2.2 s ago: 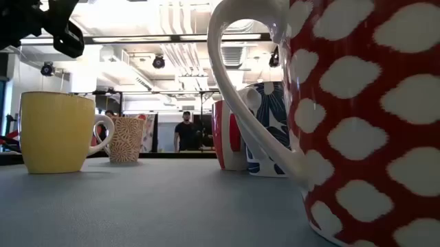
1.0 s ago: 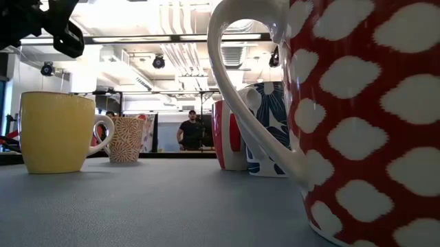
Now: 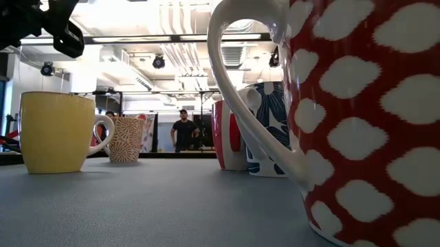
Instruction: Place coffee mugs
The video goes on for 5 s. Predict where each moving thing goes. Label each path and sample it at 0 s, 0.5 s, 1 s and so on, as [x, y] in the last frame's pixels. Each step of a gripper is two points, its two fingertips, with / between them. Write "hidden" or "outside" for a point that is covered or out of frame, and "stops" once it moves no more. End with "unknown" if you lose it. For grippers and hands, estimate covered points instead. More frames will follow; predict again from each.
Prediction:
robot's right gripper: outside outside outside [320, 27]/[321, 32] [315, 50]/[317, 54] [320, 62]/[324, 65] [344, 75]/[350, 76] [342, 90]/[348, 92] [343, 107]/[350, 108] [346, 123]/[352, 123] [349, 124]/[350, 124]

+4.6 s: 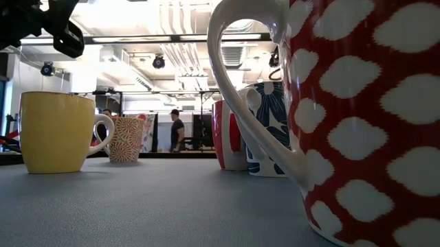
robot's right gripper: [348, 126]/[352, 126] [344, 117]/[345, 117] [302, 76]/[302, 76] [283, 30]/[283, 31] outside outside outside outside outside outside outside

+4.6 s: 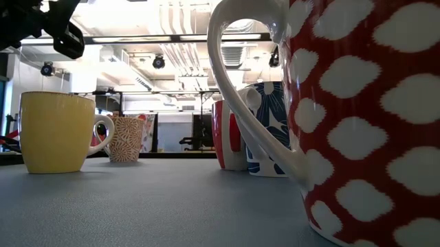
robot's right gripper: outside outside outside outside outside outside outside outside [370, 6]/[372, 12] outside/[333, 19] [314, 11]/[328, 34]

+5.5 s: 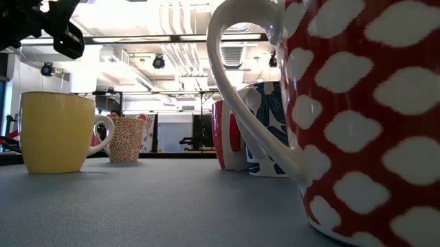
red mug with white spots: [360, 112] [399, 83] hidden hidden hidden hidden hidden hidden hidden hidden hidden
robot's right gripper: [327, 63]/[337, 80] [404, 60]/[404, 61] outside outside outside outside outside outside outside outside outside

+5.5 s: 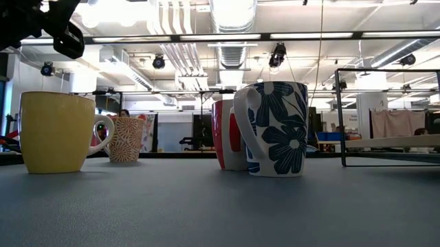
blue floral mug: [273, 129] [273, 129] [277, 128] [297, 124] [338, 113] [388, 78] [418, 57] [432, 77] [434, 81] stops
robot's right gripper: outside/[331, 3] [283, 71]/[287, 75] [267, 107]/[273, 110] [281, 109]/[281, 110] [332, 105]/[332, 105] [351, 69]/[351, 69] [386, 46]/[386, 46] [414, 65]/[412, 66] [418, 67]/[415, 68] [426, 62]/[423, 63] [430, 41]/[410, 51]

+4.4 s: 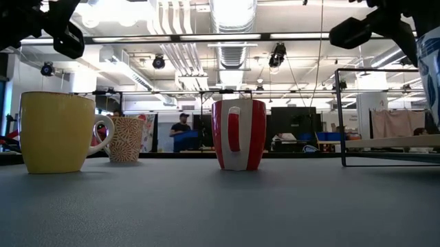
blue floral mug: [437, 78] [434, 81] [434, 81] [434, 81] [434, 81] [434, 81] [436, 70] [439, 51] hidden hidden hidden
robot's right gripper: [425, 62]/[425, 62] [434, 49]/[413, 58] [412, 21]/[404, 30] [409, 28]/[414, 34] [410, 25]/[430, 28] [419, 49]/[436, 49] [430, 50]/[433, 50] outside outside outside outside

